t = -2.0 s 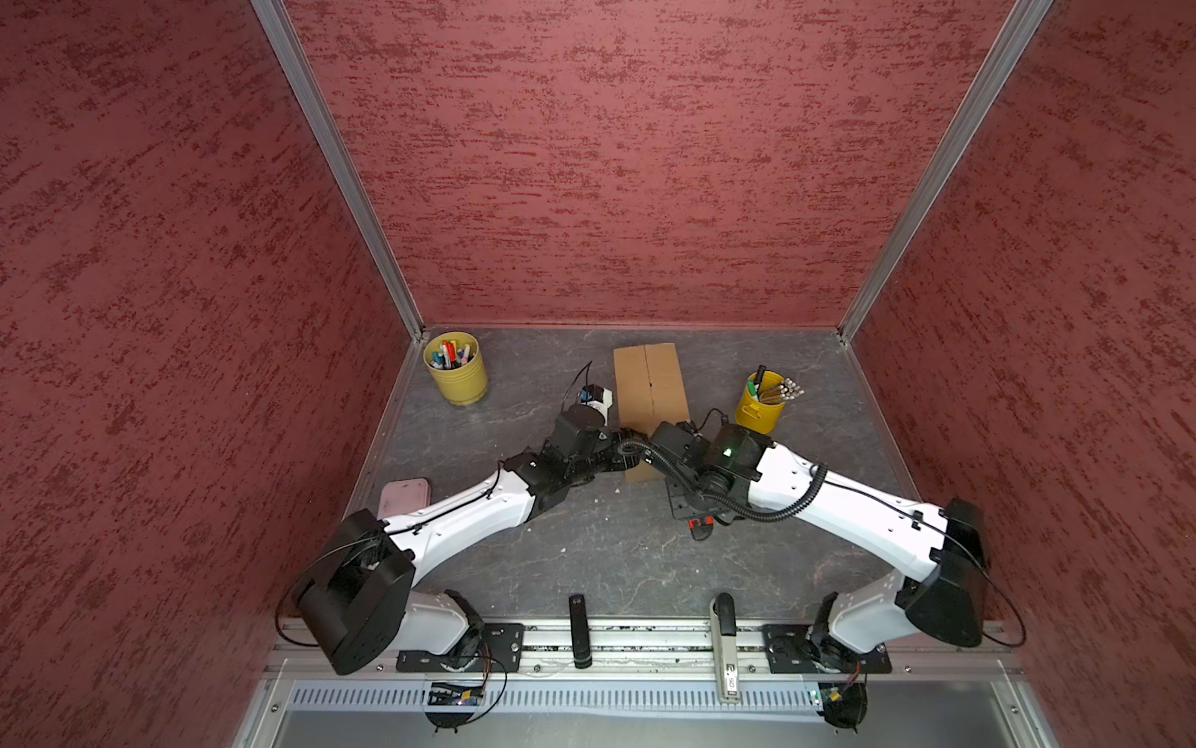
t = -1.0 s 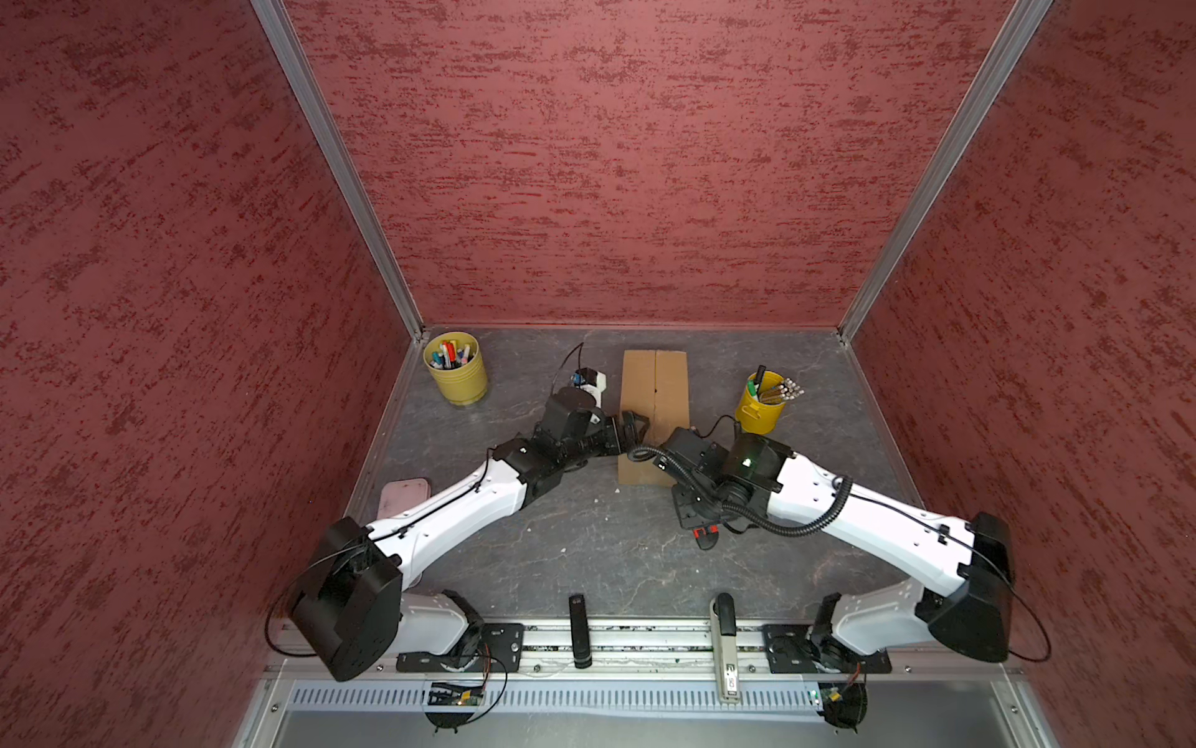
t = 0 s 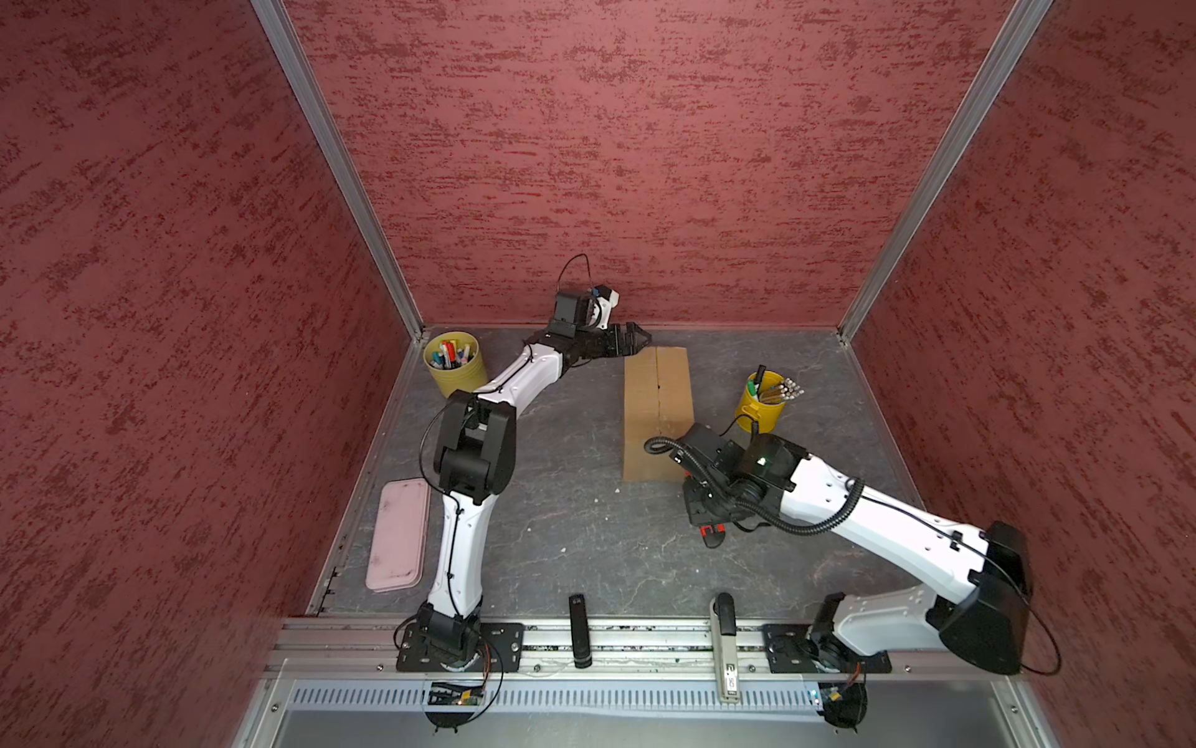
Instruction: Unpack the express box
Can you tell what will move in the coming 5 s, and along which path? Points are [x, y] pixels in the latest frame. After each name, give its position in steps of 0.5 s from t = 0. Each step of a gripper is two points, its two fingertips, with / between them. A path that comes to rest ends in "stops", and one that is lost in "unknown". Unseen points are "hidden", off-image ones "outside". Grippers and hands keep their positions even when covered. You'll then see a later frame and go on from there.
robot's left gripper: [621, 341]/[650, 338] [629, 353]/[657, 351] [627, 360]/[655, 358] [613, 373]/[644, 371] stops
robot's right gripper: [692, 510]/[712, 508] [691, 504]/[710, 501] [694, 507]/[714, 504] [709, 514]/[729, 511] [718, 528]/[738, 525] [713, 519]/[732, 517] stops

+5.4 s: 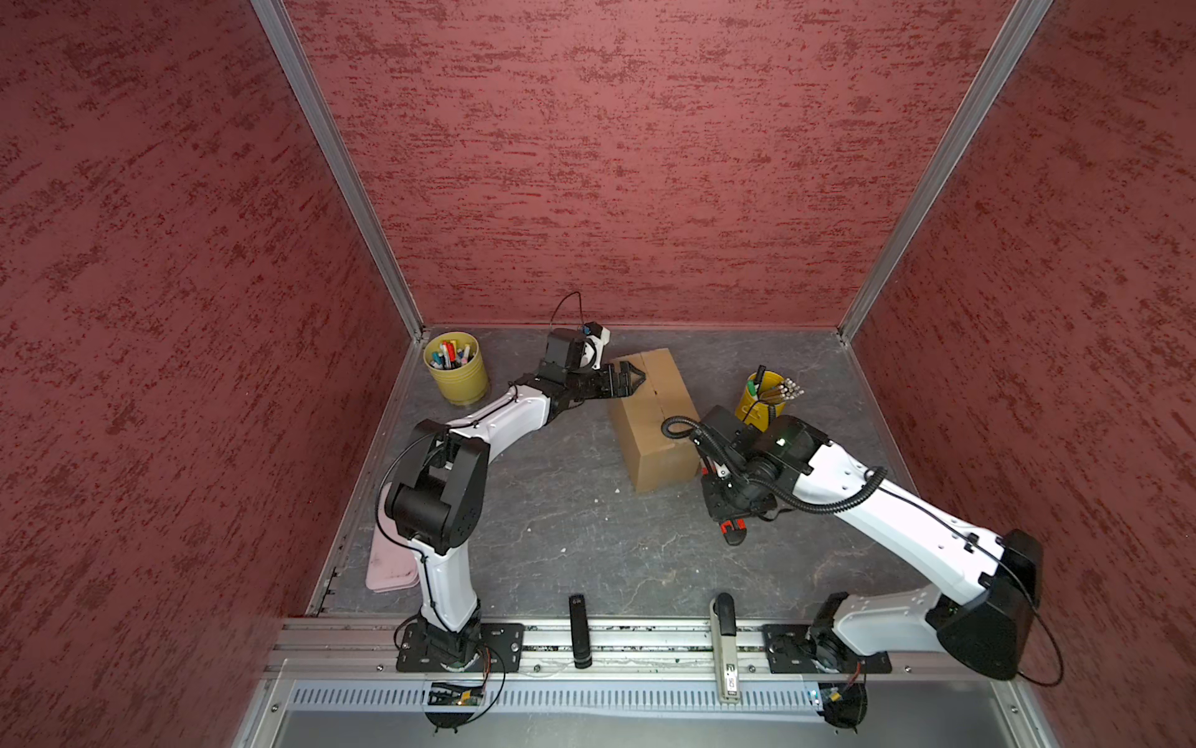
red and black utility knife: [720, 505] [718, 504] [718, 503] [718, 503] [718, 503] [717, 502] [715, 500] [711, 495] [704, 489] stops
robot's right gripper: [712, 510]/[731, 508] [710, 507]/[730, 505] [710, 507]/[730, 504] [710, 509]/[730, 506] [710, 508]/[730, 505] [709, 507]/[729, 504] [708, 507]/[728, 504] [705, 502]/[725, 499] [698, 496]/[717, 493] stops

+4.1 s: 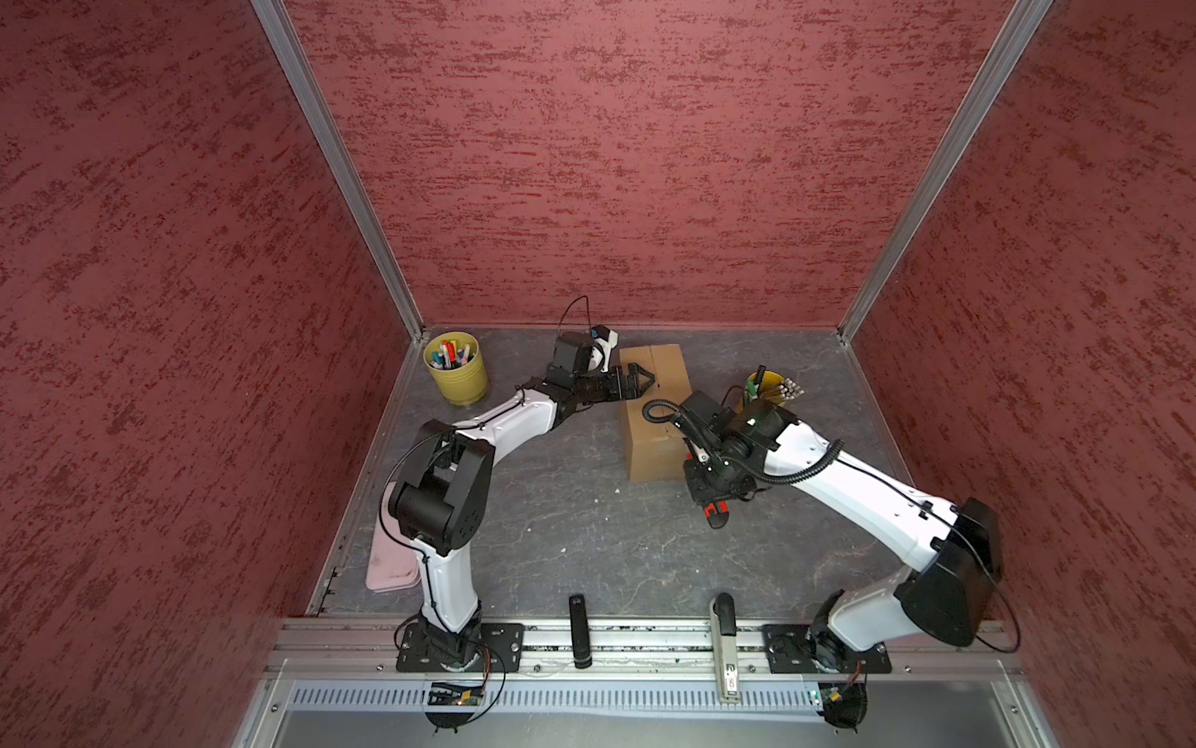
red and black utility knife: [703, 488] [701, 486] [699, 484] [697, 482] [693, 480] [689, 480] [687, 480] stops
robot's left gripper: [623, 384]/[654, 379] [621, 391]/[652, 384] [624, 408]/[656, 398] [630, 413]/[662, 400] [635, 420]/[668, 406] [634, 419]/[667, 405] [633, 418]/[665, 403] [631, 418]/[657, 404] [605, 417]/[618, 410] [616, 427]/[627, 421] [633, 434]/[645, 430]
robot's right gripper: [696, 495]/[715, 492] [691, 491]/[710, 487] [691, 490]/[709, 487] [690, 489]/[708, 485] [686, 485]/[704, 481] [683, 487]/[701, 482] [679, 487]/[698, 482] [677, 486]/[695, 481] stops

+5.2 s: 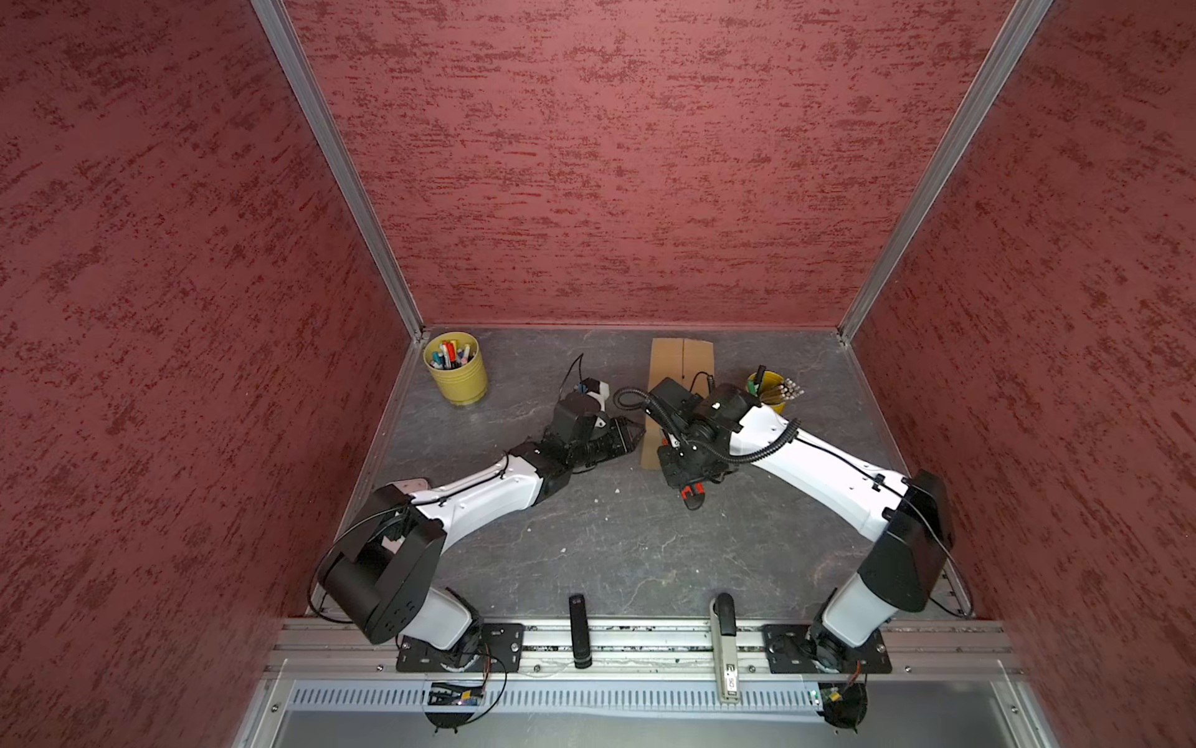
red and black utility knife: [680, 471] [690, 492] [736, 516] [766, 512] [761, 512] [751, 510] [745, 503] stops
robot's left gripper: [632, 434]/[645, 429] [623, 429]/[637, 423] [615, 428]/[631, 422] [611, 434]/[631, 429] [600, 436]/[623, 430] [596, 420]/[623, 414] [606, 417]/[639, 411] [609, 409]/[651, 403] [618, 391]/[660, 390] stops
robot's right gripper: [672, 480]/[691, 475] [682, 499]/[701, 493] [725, 518]/[745, 516] [755, 512]/[774, 516] [751, 510]/[769, 516] [740, 517]/[757, 523] [736, 508]/[752, 515] [730, 502]/[753, 510] [738, 484]/[765, 495] [737, 430]/[765, 439] [704, 392]/[733, 398]

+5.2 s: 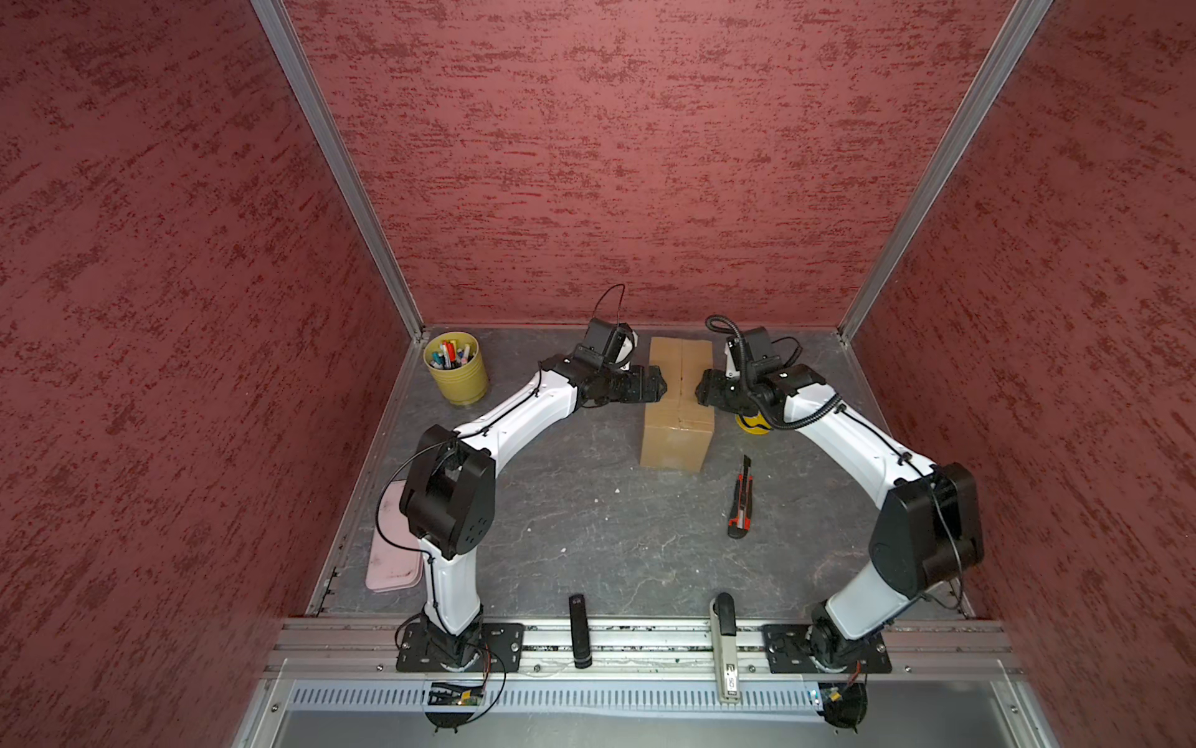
robot's left gripper: [626, 390]/[665, 388] [638, 370]/[680, 370] [634, 372]/[678, 379] [629, 371]/[673, 380] [631, 371]/[674, 381] [628, 367]/[671, 379] [632, 367]/[669, 377] [637, 366]/[665, 374] [641, 365]/[665, 373] [641, 360]/[664, 367] [629, 358]/[655, 365]

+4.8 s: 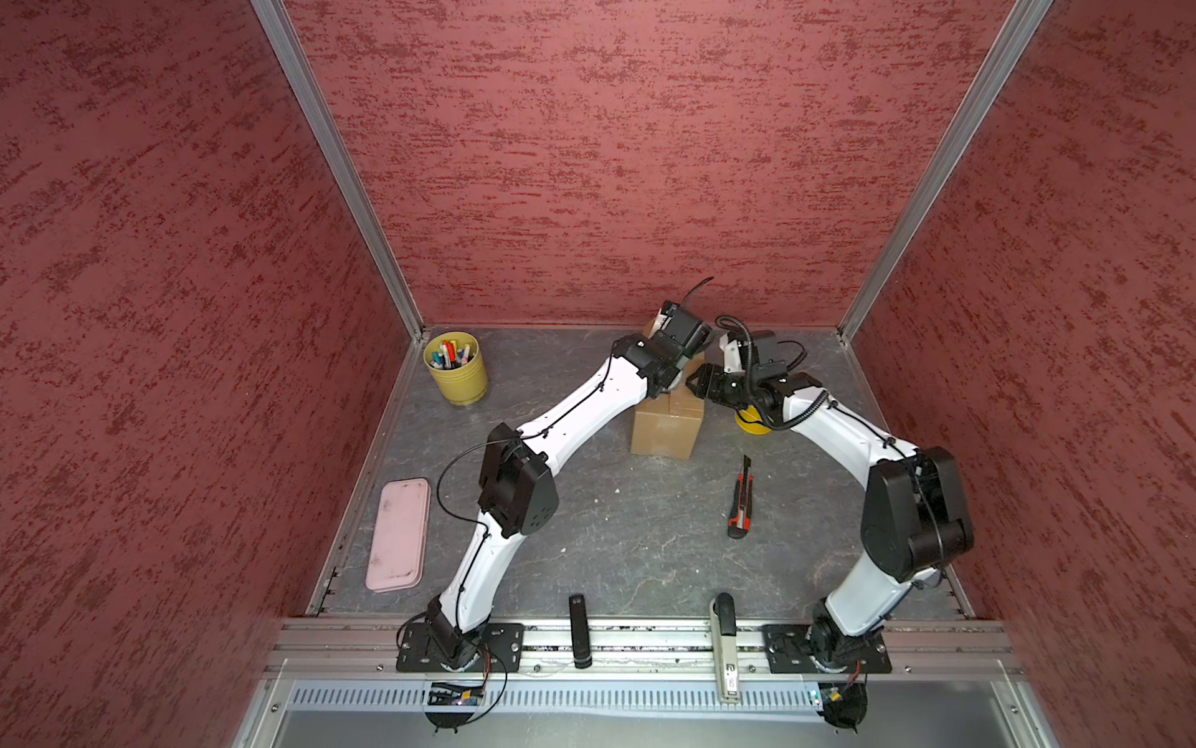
robot's left gripper: [635, 355]/[660, 362] [613, 364]/[640, 367] [608, 383]/[626, 378] [615, 388]/[623, 384] [619, 393]/[627, 390] [616, 391]/[632, 384] [624, 361]/[633, 357] [626, 361]/[639, 356] [625, 362]/[631, 360] stops
robot's right gripper: [690, 382]/[713, 389] [691, 381]/[714, 389] [694, 383]/[720, 390] [686, 377]/[716, 381] [669, 377]/[707, 376] [670, 373]/[709, 371] [671, 373]/[710, 371] [675, 371]/[714, 369] [680, 371]/[718, 369] [693, 368]/[732, 366] [700, 365]/[739, 364]

